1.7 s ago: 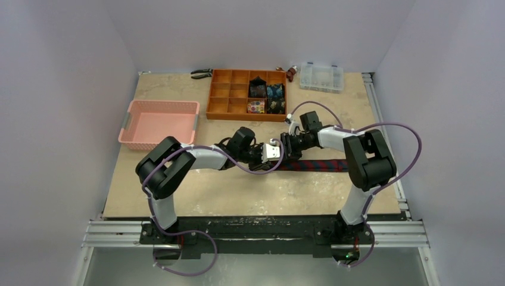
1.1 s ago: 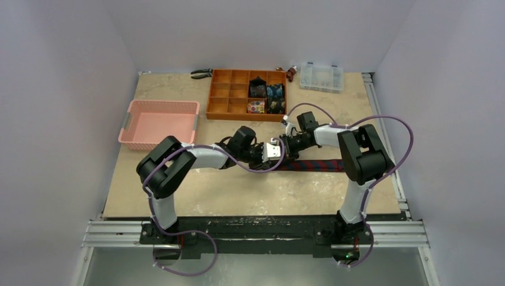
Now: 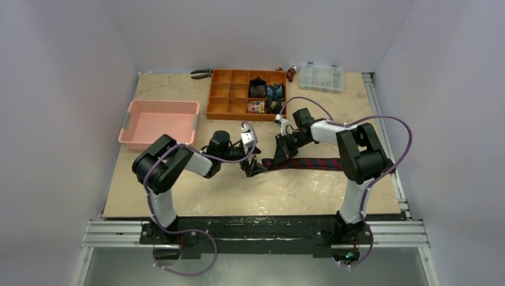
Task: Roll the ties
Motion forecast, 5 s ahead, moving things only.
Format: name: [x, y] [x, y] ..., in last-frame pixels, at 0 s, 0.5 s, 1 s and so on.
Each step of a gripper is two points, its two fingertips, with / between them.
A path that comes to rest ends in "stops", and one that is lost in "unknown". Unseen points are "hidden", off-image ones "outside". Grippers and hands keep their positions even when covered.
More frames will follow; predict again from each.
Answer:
robot's left gripper: [261, 153]/[267, 169] [268, 158]/[271, 170] [273, 163]/[274, 168] [274, 162]/[273, 168] [273, 163]/[272, 169] [271, 164]/[271, 170] [271, 163]/[271, 170] [274, 160]/[275, 173] [277, 163]/[278, 167] stops
robot's right gripper: [275, 164]/[275, 164] [275, 164]/[275, 164] [275, 163]/[275, 163] [283, 159]/[289, 160] [276, 159]/[281, 161] [273, 159]/[277, 161] [276, 164]/[276, 164] [281, 166]/[281, 166] [281, 163]/[281, 164] [280, 159]/[285, 161] [280, 161]/[280, 161]

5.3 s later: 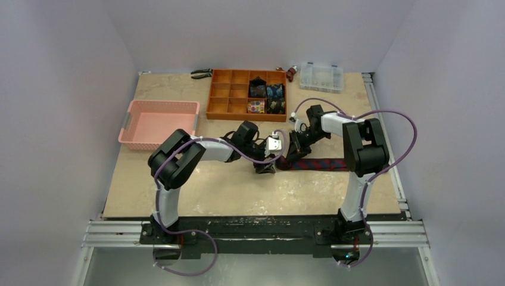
red and navy striped tie: [325, 164] [325, 164] [323, 168] [321, 168] [318, 166] stops
robot's left gripper: [275, 159]/[275, 172] [285, 159]/[287, 170] [279, 164]/[279, 169] [279, 163]/[278, 169] [275, 161]/[276, 166] [270, 167]/[271, 173] [270, 166]/[270, 171] [270, 165]/[271, 170] [270, 165]/[271, 171] [271, 165]/[271, 171] [274, 164]/[274, 175]
robot's right gripper: [286, 162]/[286, 162] [287, 162]/[287, 162] [287, 157]/[291, 158] [290, 168]/[292, 169] [291, 168]/[292, 169] [289, 167]/[291, 168] [280, 158]/[285, 160] [273, 164]/[275, 165] [273, 166]/[276, 168] [275, 168]/[275, 168] [279, 171]/[279, 171]

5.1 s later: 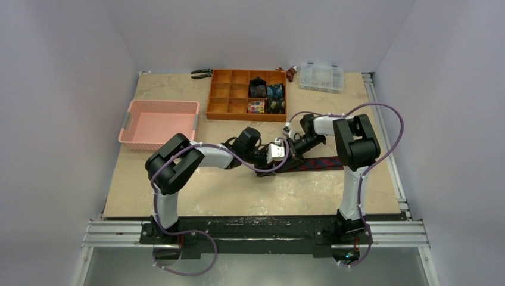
robot's right gripper: [279, 171]/[279, 171] [281, 166]/[283, 168] [276, 160]/[281, 162] [277, 163]/[277, 163] [280, 164]/[280, 164] [280, 163]/[283, 164] [274, 159]/[279, 160] [278, 161]/[278, 161] [282, 163]/[282, 163] [280, 159]/[285, 160] [278, 158]/[281, 160]

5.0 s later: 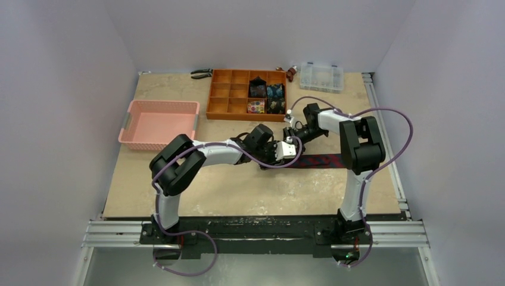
red and navy striped tie: [310, 161] [312, 161] [311, 161] [308, 161] [307, 159] [305, 156] [303, 152] stops
robot's left gripper: [274, 160]/[275, 166] [274, 159]/[276, 169] [284, 161]/[285, 167] [274, 159]/[275, 166] [274, 158]/[275, 164] [267, 161]/[269, 176] [271, 157]/[275, 172] [276, 157]/[279, 168] [275, 161]/[276, 167] stops

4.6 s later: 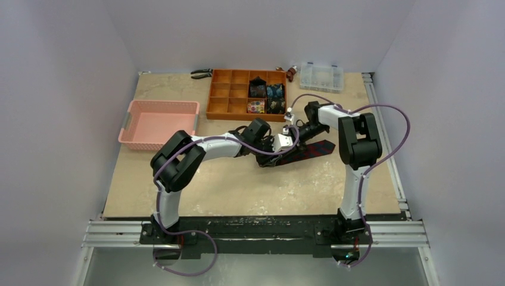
robot's left gripper: [272, 159]/[274, 165] [272, 159]/[274, 165] [272, 159]/[274, 165] [275, 157]/[278, 168] [277, 154]/[282, 168] [282, 153]/[286, 166] [285, 153]/[288, 163] [287, 153]/[290, 162] [283, 160]/[285, 168] [276, 160]/[278, 168] [275, 159]/[276, 167]
robot's right gripper: [279, 157]/[283, 158] [277, 156]/[282, 159] [279, 158]/[279, 158] [284, 159]/[284, 159] [287, 160]/[287, 160] [287, 160]/[287, 160] [287, 160]/[287, 160] [288, 161]/[288, 161] [285, 167]/[285, 167] [282, 164]/[285, 164] [289, 157]/[294, 158]

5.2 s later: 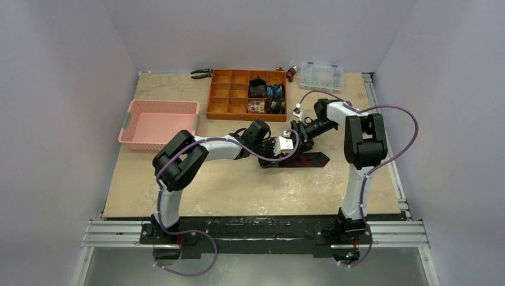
robot's left gripper: [275, 159]/[276, 167] [274, 160]/[276, 167] [270, 152]/[274, 170] [264, 150]/[272, 167] [264, 124]/[276, 139] [279, 151]/[286, 161] [286, 156]/[288, 160] [284, 154]/[286, 158] [284, 153]/[286, 158] [289, 154]/[290, 159] [278, 162]/[279, 167]
robot's right gripper: [285, 152]/[290, 155] [281, 158]/[281, 158] [287, 161]/[287, 161] [289, 161]/[289, 161] [289, 161]/[289, 161] [289, 161]/[289, 161] [289, 161]/[289, 161] [296, 157]/[299, 158] [294, 162]/[294, 162] [293, 163]/[293, 163] [290, 164]/[292, 165]

